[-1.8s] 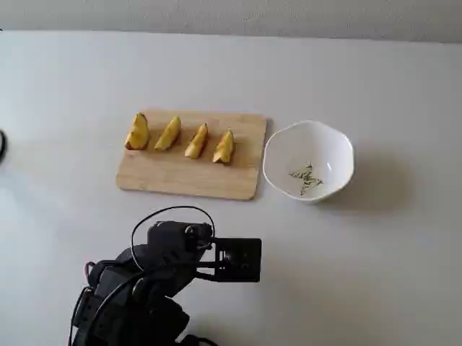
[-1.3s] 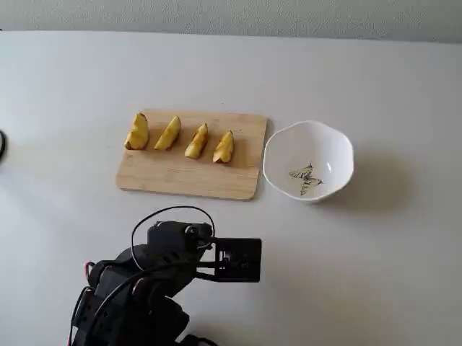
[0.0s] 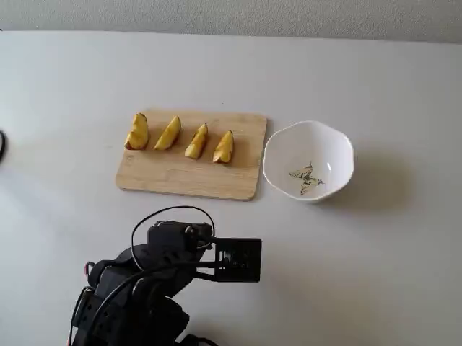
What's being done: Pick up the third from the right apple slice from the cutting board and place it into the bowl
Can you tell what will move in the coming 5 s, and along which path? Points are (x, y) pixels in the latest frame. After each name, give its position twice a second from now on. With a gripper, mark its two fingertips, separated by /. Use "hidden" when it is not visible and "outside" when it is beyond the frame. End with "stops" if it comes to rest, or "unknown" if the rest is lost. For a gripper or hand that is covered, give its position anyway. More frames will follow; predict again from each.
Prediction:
yellow apple slice: (168, 133) (168, 133) (168, 133) (168, 133) (168, 133) (168, 133) (170, 134) (172, 135) (168, 106) (239, 58) (294, 63)
gripper: (208, 237)/(208, 236) (208, 236)/(208, 236) (167, 188)/(154, 169) (167, 135)/(154, 116) (164, 128)/(153, 111) (173, 147)/(163, 131) (174, 145)/(166, 133) (173, 142)/(170, 138) (166, 119)/(163, 112) (242, 56)/(243, 45) (309, 74)/(313, 63)

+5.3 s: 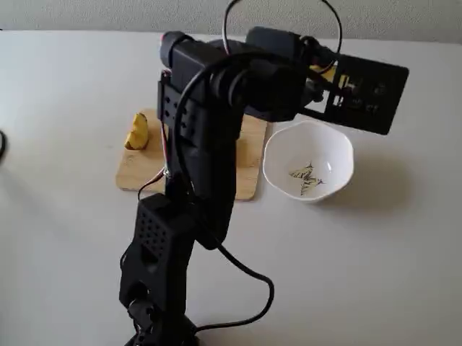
yellow apple slice: (322, 74) (319, 114) (315, 155) (313, 187) stops
gripper: (322, 84)/(326, 73) (325, 92)/(340, 54) (251, 49)/(251, 49) (66, 113)/(66, 113) (143, 194)/(143, 194) (186, 223)/(186, 223) (195, 235)/(195, 235) stops

